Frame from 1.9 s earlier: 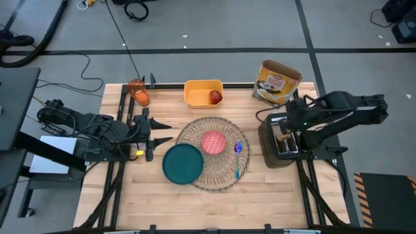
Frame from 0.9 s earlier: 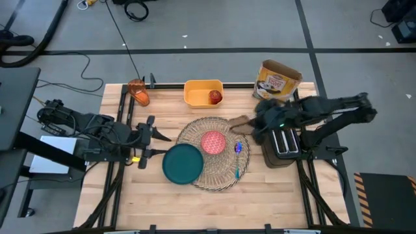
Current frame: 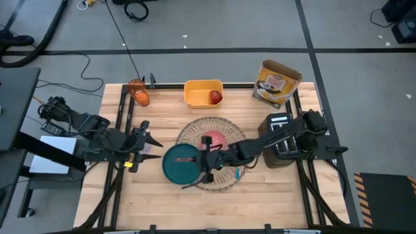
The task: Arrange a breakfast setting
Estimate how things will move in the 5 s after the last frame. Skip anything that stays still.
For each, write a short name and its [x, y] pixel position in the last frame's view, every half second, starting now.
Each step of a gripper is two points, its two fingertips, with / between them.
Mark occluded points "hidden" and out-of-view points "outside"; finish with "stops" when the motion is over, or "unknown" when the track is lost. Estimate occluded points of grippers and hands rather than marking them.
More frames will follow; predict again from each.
yellow cereal box: [276, 83] [276, 83] [276, 83] [276, 83] [276, 83] [276, 83] [276, 83] [276, 83] [276, 84] [268, 89] [258, 97]
robot's left gripper: [163, 147]/[161, 157] [165, 139]/[164, 148] [166, 137]/[165, 147] [166, 137]/[165, 147] [166, 137]/[165, 147] [167, 137]/[167, 147] [168, 136]/[168, 146] [182, 125]/[183, 134] [202, 106]/[203, 119] [217, 102]/[219, 113] [219, 99]/[221, 110]
robot's right gripper: [191, 160]/[191, 159] [184, 167]/[184, 166] [187, 166]/[186, 165] [191, 169]/[189, 165] [200, 165]/[199, 158] [229, 123]/[235, 112] [260, 86]/[273, 74] [265, 78]/[275, 69] [261, 83]/[264, 80] [260, 80]/[260, 79] [253, 91]/[253, 91]

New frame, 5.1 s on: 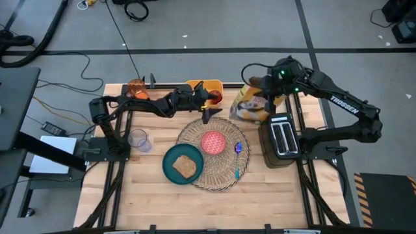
yellow cereal box: [256, 99] [252, 105] [246, 105] [241, 105] [237, 103] [228, 89] [214, 85] [213, 86] [212, 87] [212, 89] [216, 88]
robot's left gripper: [219, 97]/[222, 109] [224, 99]/[226, 112] [226, 102]/[228, 116] [226, 105]/[228, 114] [227, 105]/[228, 109] [214, 89]/[215, 94] [211, 94]/[210, 100] [215, 98]/[215, 103] [214, 95]/[215, 101] [213, 98]/[213, 104] [219, 98]/[219, 103]
robot's right gripper: [253, 95]/[253, 95] [248, 103]/[248, 103] [241, 105]/[241, 105] [239, 105]/[239, 105] [242, 105]/[242, 99] [276, 92]/[277, 83] [243, 114]/[242, 105] [242, 120]/[241, 104] [244, 109]/[244, 93] [244, 109]/[243, 91] [246, 105]/[246, 87]

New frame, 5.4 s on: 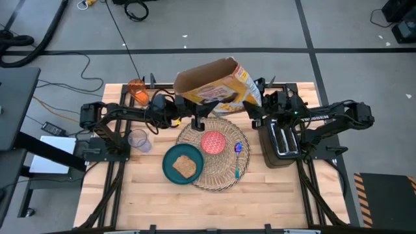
yellow cereal box: [218, 86] [228, 89] [238, 93] [246, 102] [251, 118] [256, 146] [252, 168] [251, 154] [253, 133] stops
robot's left gripper: [219, 97]/[219, 103] [216, 92]/[216, 108] [200, 96]/[200, 111] [194, 112]/[194, 126] [183, 110]/[186, 123] stops
robot's right gripper: [243, 100]/[243, 87] [251, 102]/[251, 90] [265, 98]/[265, 87] [273, 105]/[273, 95] [273, 119]/[271, 111] [278, 140]/[272, 132] [274, 158]/[267, 150] [274, 152]/[273, 143] [273, 141]/[274, 131] [273, 136]/[275, 125] [268, 133]/[268, 123]

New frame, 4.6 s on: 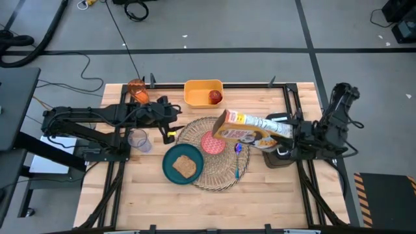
yellow cereal box: [252, 130] [251, 133] [250, 135] [248, 134] [251, 131] [247, 131] [243, 131] [242, 131] [239, 131] [239, 132] [243, 130]
robot's left gripper: [182, 113]/[185, 126] [183, 113]/[186, 126] [190, 122]/[191, 135] [196, 128]/[197, 140] [195, 127]/[196, 140] [196, 127]/[197, 139] [195, 127]/[196, 139] [192, 127]/[193, 139] stops
robot's right gripper: [271, 135]/[272, 125] [267, 134]/[268, 124] [265, 135]/[265, 125] [263, 134]/[264, 124] [268, 130]/[268, 120] [263, 131]/[264, 121] [259, 131]/[259, 121] [257, 132]/[257, 121] [256, 133]/[255, 122] [254, 132]/[254, 122] [259, 130]/[259, 121]

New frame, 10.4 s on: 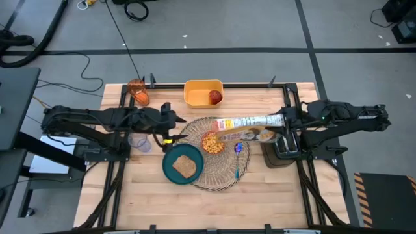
yellow cereal box: [250, 129] [252, 127] [255, 121] [263, 115] [250, 109] [229, 110] [226, 105] [226, 105] [224, 108] stops
robot's left gripper: [187, 122]/[188, 135] [189, 115]/[190, 129] [187, 110]/[188, 125] [192, 119]/[194, 133] [213, 113]/[214, 127] [224, 110]/[223, 126] [222, 107]/[221, 117] [222, 109]/[222, 114] [218, 111]/[218, 115] [220, 114]/[220, 119] [219, 113]/[219, 119]
robot's right gripper: [265, 128]/[264, 119] [270, 129]/[269, 120] [274, 125]/[273, 115] [283, 123]/[282, 113] [271, 120]/[271, 110] [254, 119]/[255, 109] [247, 118]/[248, 108] [244, 125]/[245, 108] [240, 123]/[242, 104] [229, 121]/[230, 110] [229, 116]/[229, 113]

